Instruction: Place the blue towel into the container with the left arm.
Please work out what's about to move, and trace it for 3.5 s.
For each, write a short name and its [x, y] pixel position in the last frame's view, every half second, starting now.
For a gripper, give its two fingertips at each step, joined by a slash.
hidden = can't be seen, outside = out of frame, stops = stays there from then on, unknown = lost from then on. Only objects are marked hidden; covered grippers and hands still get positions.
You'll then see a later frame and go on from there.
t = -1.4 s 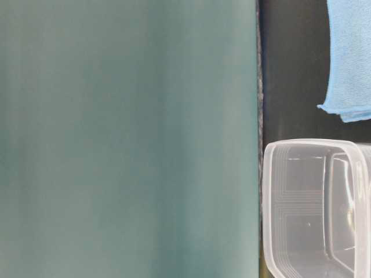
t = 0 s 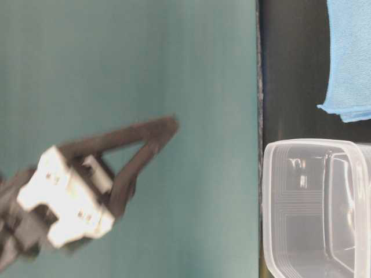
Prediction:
blue towel: [351, 60] [351, 60] [351, 60] [352, 64] [353, 68] [232, 116] [222, 178] [242, 217]
robot gripper: [174, 120]/[177, 126] [327, 26]/[327, 33] outside outside [361, 45]/[362, 52] [191, 142]/[195, 151] [173, 213]/[177, 222] [196, 248]/[200, 256]

